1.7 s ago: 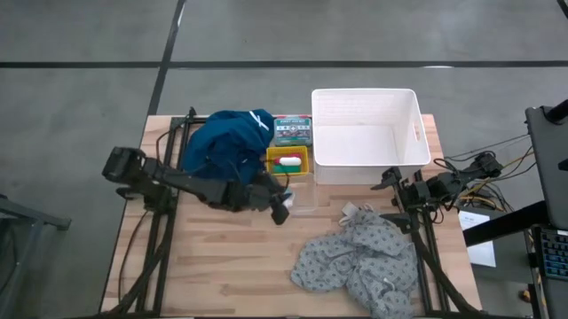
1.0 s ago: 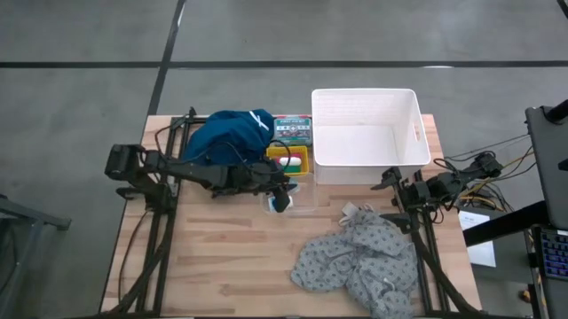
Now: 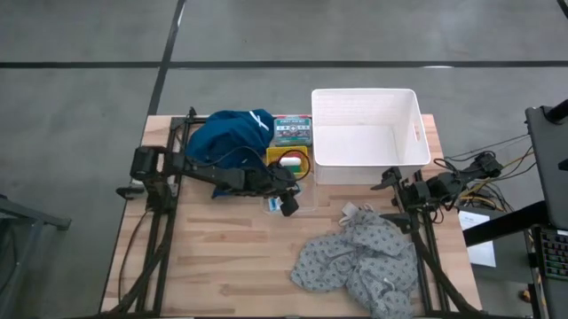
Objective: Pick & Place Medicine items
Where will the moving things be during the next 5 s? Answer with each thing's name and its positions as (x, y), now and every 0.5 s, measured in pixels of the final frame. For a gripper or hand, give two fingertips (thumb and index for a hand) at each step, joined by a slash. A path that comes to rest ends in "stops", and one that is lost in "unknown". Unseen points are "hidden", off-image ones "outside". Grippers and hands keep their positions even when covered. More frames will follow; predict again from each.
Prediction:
robot's left gripper: (297, 185)/(299, 191) (296, 186)/(298, 192) (296, 187)/(298, 193) (295, 185)/(299, 195) (295, 185)/(300, 195) (295, 181)/(301, 192) (297, 181)/(302, 193) (295, 185)/(301, 198) (293, 197)/(297, 211) (289, 216)/(291, 232) (283, 210)/(285, 226)

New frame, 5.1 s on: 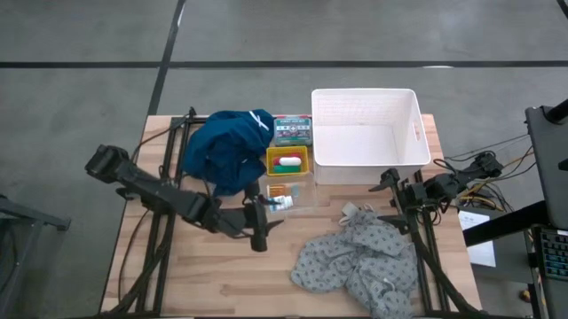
robot's left gripper: (282, 204)/(284, 220) (275, 156)/(280, 170) (243, 155)/(251, 166) (229, 162)/(237, 173) (233, 168)/(239, 178) (232, 170)/(238, 180) (226, 146)/(233, 156) (239, 142)/(248, 153) (242, 137)/(257, 151) (241, 139)/(256, 153) (233, 136)/(248, 150)

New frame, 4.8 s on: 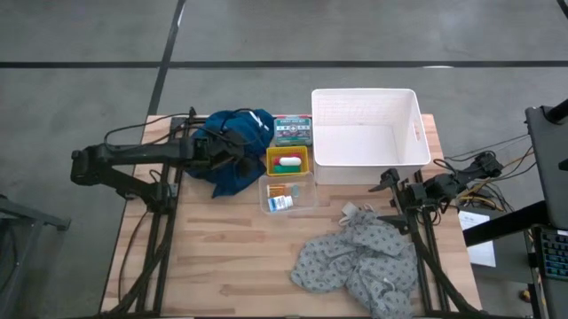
robot's left gripper: (235, 138)/(250, 152) (231, 136)/(247, 151) (223, 133)/(240, 150) (219, 127)/(236, 143) (217, 121)/(233, 137) (220, 131)/(234, 146) (223, 147)/(237, 160) (222, 151)/(237, 162) stops

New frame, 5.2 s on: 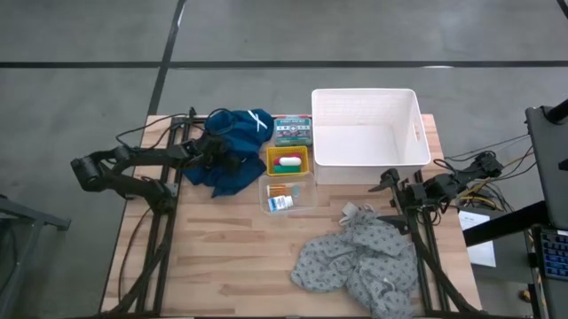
dark blue garment: (230, 152) (230, 152) (229, 152) (229, 152) (229, 152) (229, 151) (230, 147) (232, 141) (234, 135) (237, 134) (237, 140)
robot's left gripper: (222, 151)/(238, 159) (222, 152)/(238, 160) (221, 150)/(237, 157) (222, 151)/(236, 156) (227, 153)/(231, 154) (229, 153)/(231, 153) (230, 143)/(232, 143) (225, 128)/(227, 129) (224, 114)/(226, 116) (225, 110)/(226, 113) (226, 118)/(227, 120)

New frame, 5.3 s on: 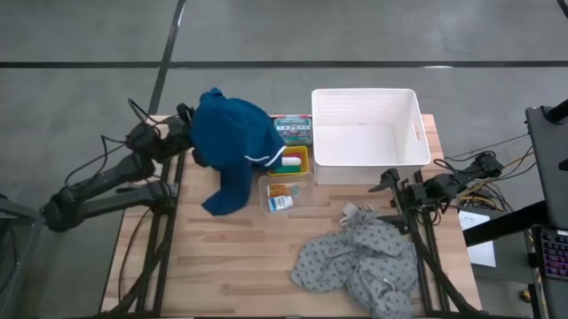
dark blue garment: (235, 144) (231, 163) (227, 180) (228, 200) (226, 219) (217, 230) (213, 249) (227, 266) (250, 258) (269, 260) (285, 260)
robot's left gripper: (221, 120)/(222, 123) (218, 143)/(218, 145) (218, 167)/(217, 169) (223, 201)/(221, 203) (219, 229)/(218, 232) (197, 224)/(197, 227) (194, 247)/(194, 251) (210, 259)/(210, 263) (262, 237)/(262, 240) (284, 240)/(283, 244) (299, 243)/(298, 247)

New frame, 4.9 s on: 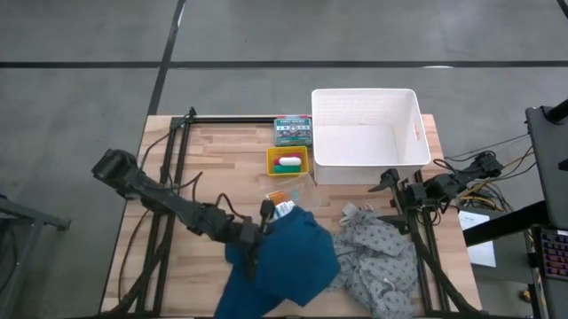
dark blue garment: (281, 262) (310, 246) (334, 206) (328, 165) (324, 132) (323, 111) (333, 93) (340, 95) (341, 110) (343, 125) (335, 134)
human hand: outside outside outside outside outside outside (337, 317)/(343, 312) (334, 317)/(342, 309) (329, 315)/(340, 304) (323, 313)/(337, 300) outside
robot's left gripper: (295, 246)/(294, 249) (327, 226)/(326, 230) (334, 171)/(333, 175) (316, 107)/(316, 112) (316, 103)/(317, 109) (305, 72)/(307, 77) (320, 28)/(323, 34) (334, 32)/(336, 37) (356, 59)/(357, 63) (355, 84)/(356, 88) (343, 112)/(344, 115)

